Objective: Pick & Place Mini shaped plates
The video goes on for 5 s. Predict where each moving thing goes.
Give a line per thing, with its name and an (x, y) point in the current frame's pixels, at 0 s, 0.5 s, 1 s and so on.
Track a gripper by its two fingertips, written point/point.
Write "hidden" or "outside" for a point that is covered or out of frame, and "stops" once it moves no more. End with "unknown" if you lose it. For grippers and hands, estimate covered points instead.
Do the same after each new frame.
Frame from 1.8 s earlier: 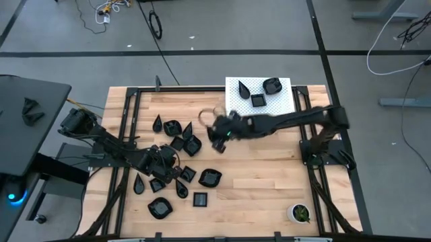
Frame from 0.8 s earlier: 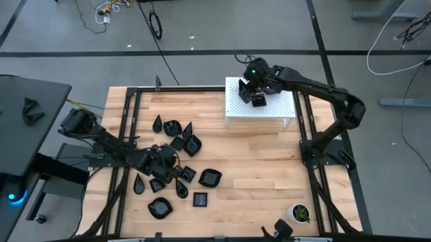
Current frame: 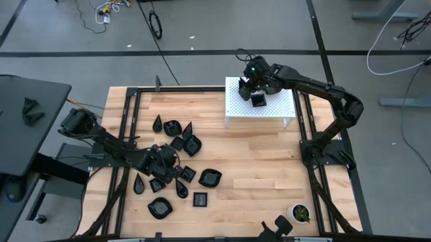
robot's right gripper: (247, 85)/(248, 85) (244, 85)/(247, 82) (250, 89)/(252, 88) (247, 89)/(247, 89) (245, 91)/(245, 91) (244, 97)/(244, 97) (245, 97)/(245, 97) (245, 97)/(245, 97) (245, 97)/(245, 97) (243, 98)/(243, 98) (239, 94)/(239, 94)

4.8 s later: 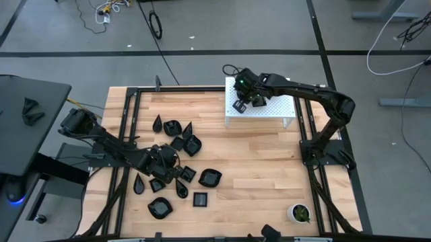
black leaf-shaped plate: (210, 178) (210, 178) (210, 178) (210, 178) (210, 178) (210, 178) (210, 178) (210, 178) (210, 178) (210, 177) (220, 176)
robot's left gripper: (178, 158)/(178, 158) (178, 158)/(178, 158) (178, 158)/(178, 158) (178, 158)/(178, 158) (178, 158)/(178, 158) (178, 158)/(178, 158) (178, 158)/(178, 158) (178, 158)/(179, 159) (179, 164)/(180, 165) stops
robot's right gripper: (241, 97)/(241, 97) (240, 93)/(240, 93) (238, 94)/(238, 94) (238, 93)/(238, 93) (239, 95)/(239, 95) (238, 93)/(238, 93) (239, 92)/(239, 92) (225, 132)/(225, 132) (218, 163)/(219, 161) (216, 173)/(218, 168) (222, 170)/(223, 170)

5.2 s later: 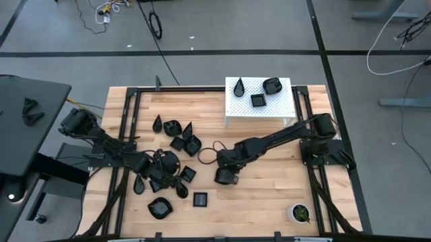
black leaf-shaped plate: (226, 175) (240, 169) hidden (242, 159) (242, 159) (241, 151) (265, 96) (271, 85) stops
robot's right gripper: (230, 168)/(231, 168) (244, 156)/(244, 155) (238, 170)/(238, 163) (238, 171)/(238, 165) (238, 167)/(238, 167) (240, 160)/(240, 159) (264, 98)/(264, 98) (267, 93)/(267, 93) (271, 92)/(272, 90) (269, 85)/(270, 82) (282, 89)/(282, 89)

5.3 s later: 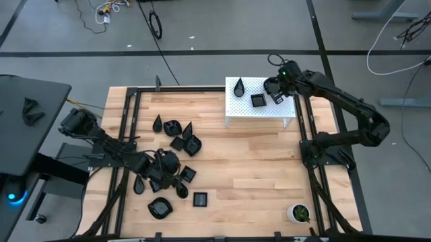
black square plate: (200, 200) (200, 200) (200, 200) (200, 200) (200, 200) (200, 199) (200, 199) (202, 192) (218, 155) (257, 105) (259, 101)
robot's left gripper: (181, 165)/(181, 166) (181, 165)/(181, 166) (181, 165)/(181, 166) (182, 166)/(182, 166) (182, 165)/(182, 166) (179, 172)/(180, 173) (176, 179)/(177, 179) (177, 178)/(177, 179) (179, 174)/(179, 175) (181, 169)/(181, 170) (184, 165)/(184, 166)
robot's right gripper: (284, 88)/(284, 88) (277, 83)/(277, 82) (268, 86)/(268, 86) (219, 145)/(219, 145) (201, 188)/(201, 184) (202, 193)/(201, 186) (204, 196)/(204, 190) (203, 193)/(203, 192) (222, 144)/(222, 144) (263, 98)/(263, 98) (266, 94)/(266, 94)

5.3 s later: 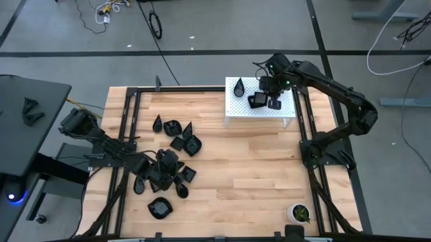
black square plate: (261, 98) (258, 99) (254, 100) (251, 103) (249, 106) (249, 108) (249, 108) (250, 108) (254, 106) (257, 103) (259, 102)
black square plate: (256, 101) (253, 102) (250, 103) (248, 105) (248, 106) (249, 109) (249, 109) (250, 108) (254, 106) (257, 104) (259, 103)
robot's right gripper: (264, 95)/(264, 94) (262, 96)/(262, 95) (257, 96)/(257, 96) (253, 99)/(252, 98) (252, 102)/(252, 101) (246, 100)/(247, 93) (248, 120)/(247, 112) (248, 113)/(248, 109) (256, 106)/(256, 105) (258, 106)/(258, 104) (259, 108)/(259, 103)

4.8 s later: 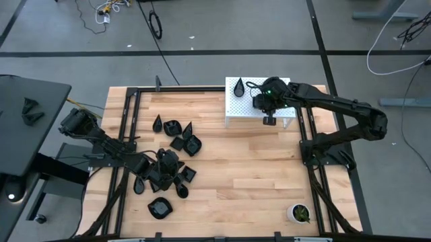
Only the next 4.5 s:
robot's right gripper: (259, 107)/(259, 104) (256, 112)/(257, 105) (259, 122)/(259, 119) (263, 112)/(263, 112) (262, 109)/(262, 109) (258, 112)/(258, 112) (254, 109)/(254, 109) (255, 108)/(256, 108) (243, 114)/(243, 113) (226, 156)/(226, 156)

